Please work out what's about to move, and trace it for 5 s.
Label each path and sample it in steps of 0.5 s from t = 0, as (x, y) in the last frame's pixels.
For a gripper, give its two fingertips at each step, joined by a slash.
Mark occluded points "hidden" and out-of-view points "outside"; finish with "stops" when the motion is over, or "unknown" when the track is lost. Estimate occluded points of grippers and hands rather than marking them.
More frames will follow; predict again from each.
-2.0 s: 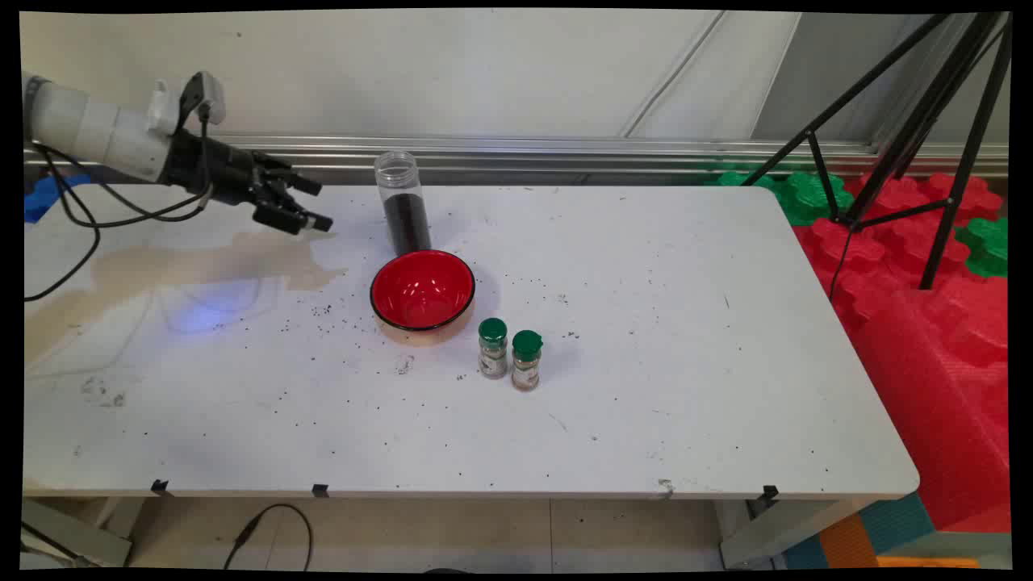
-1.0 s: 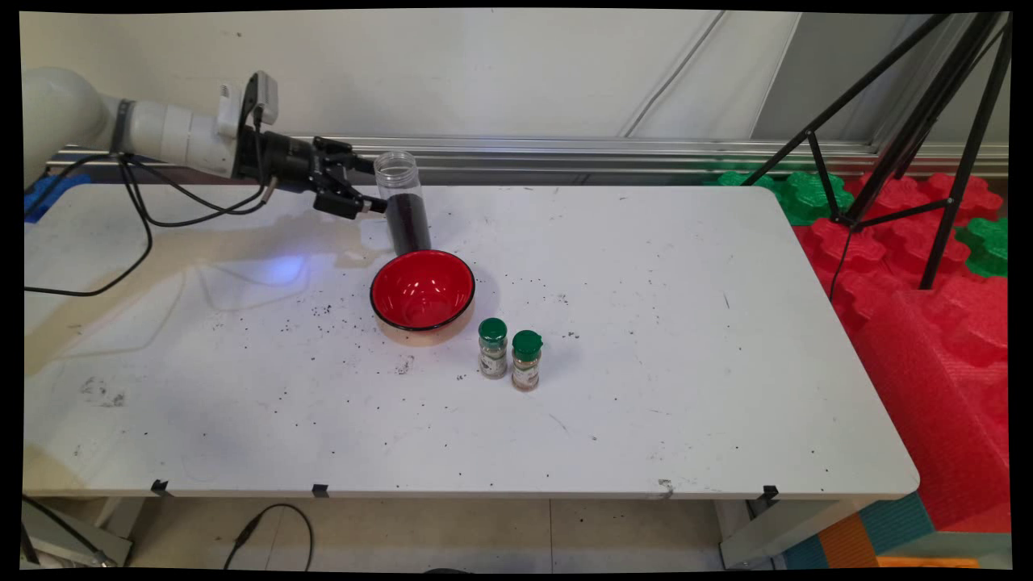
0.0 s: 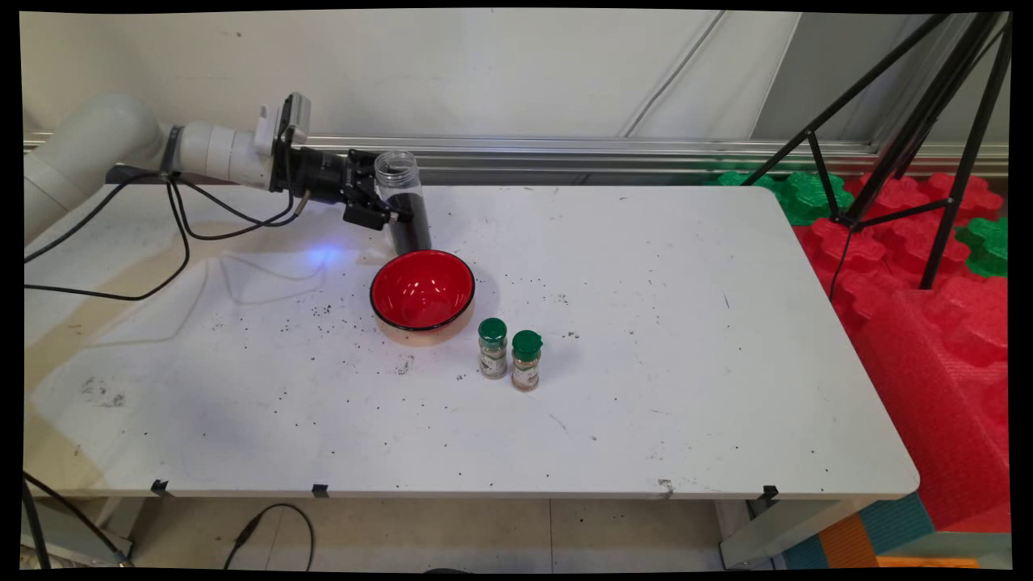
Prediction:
clear jar of dark grains: (403, 207) (403, 207) (403, 207) (403, 207) (403, 204) (403, 192) (406, 178) (409, 179) (412, 183) stops
black robot gripper: (410, 218)/(403, 179) (415, 224)/(408, 184) (416, 226)/(410, 187) (418, 222)/(413, 194) (416, 218)/(413, 192) (417, 207)/(412, 181) (421, 194)/(416, 168) (423, 197)/(418, 169) (425, 203)/(420, 172) (426, 208)/(423, 174) (427, 211)/(428, 176)

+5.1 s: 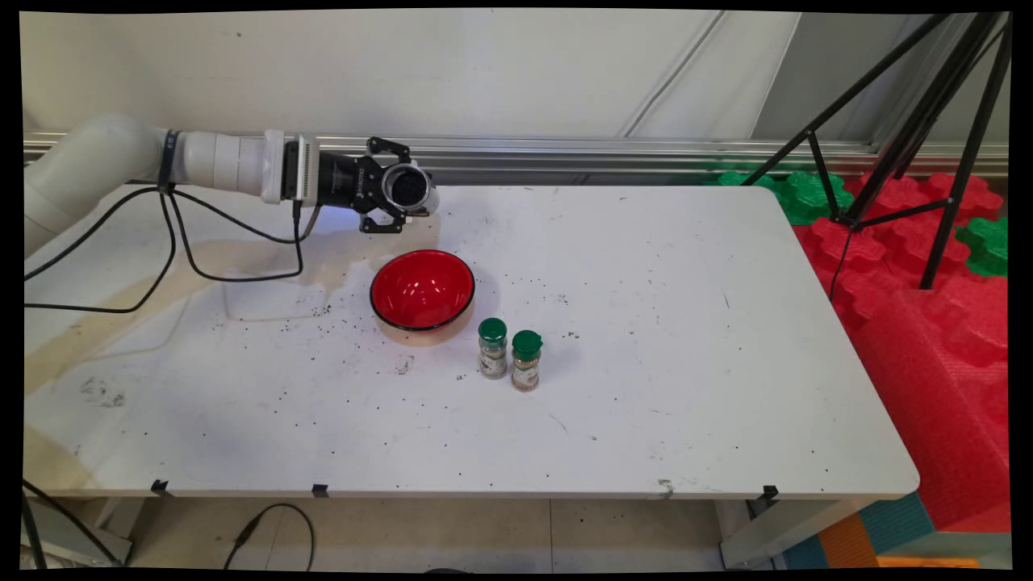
clear jar of dark grains: (412, 190) (413, 195) (417, 196) (420, 194) (424, 190) (428, 188) stops
black robot gripper: (428, 211)/(429, 176) (429, 213)/(435, 179) (432, 210)/(439, 179) (435, 205)/(441, 177) (438, 200)/(445, 175) (441, 197)/(448, 174) stops

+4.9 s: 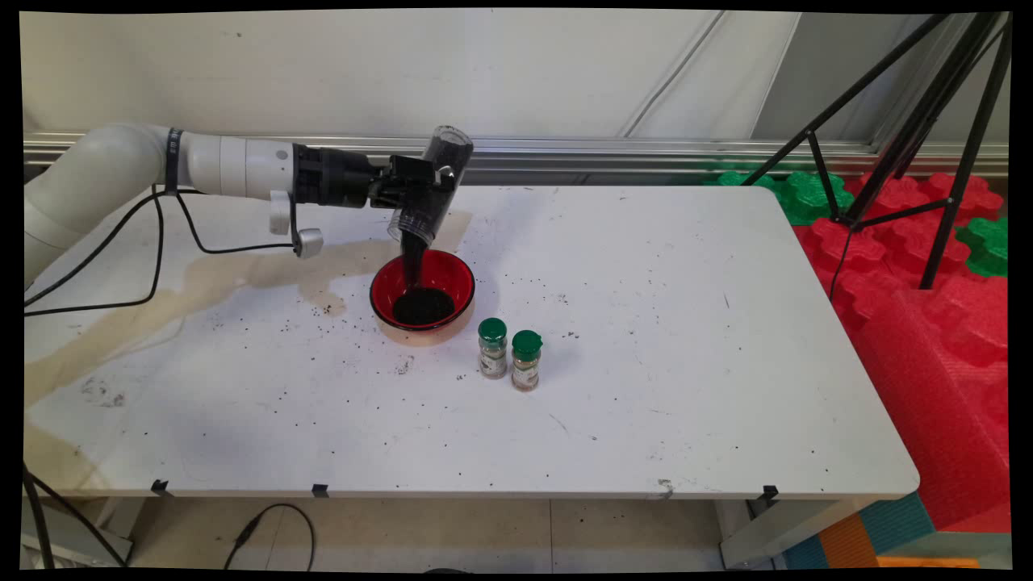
clear jar of dark grains: (433, 186) (428, 184) (424, 184) (421, 180) (418, 173) (415, 165) (416, 148) (419, 140) (424, 147) (427, 161) (429, 178)
black robot gripper: (446, 190)/(452, 176) (441, 192)/(447, 171) (438, 194)/(445, 169) (437, 193)/(442, 164) (435, 189)/(439, 158) (434, 182)/(435, 150) (435, 166)/(432, 135) (438, 156)/(432, 129) (442, 161)/(436, 138) (445, 174)/(438, 152) (447, 189)/(439, 168)

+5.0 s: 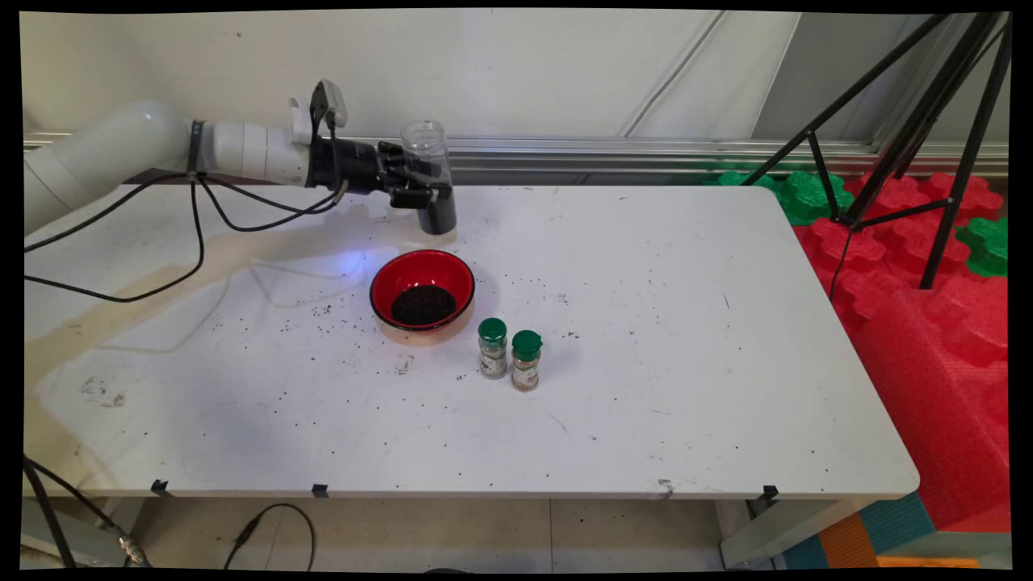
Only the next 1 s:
black robot gripper: (447, 189)/(439, 168) (449, 199)/(441, 178) (452, 210)/(444, 188)

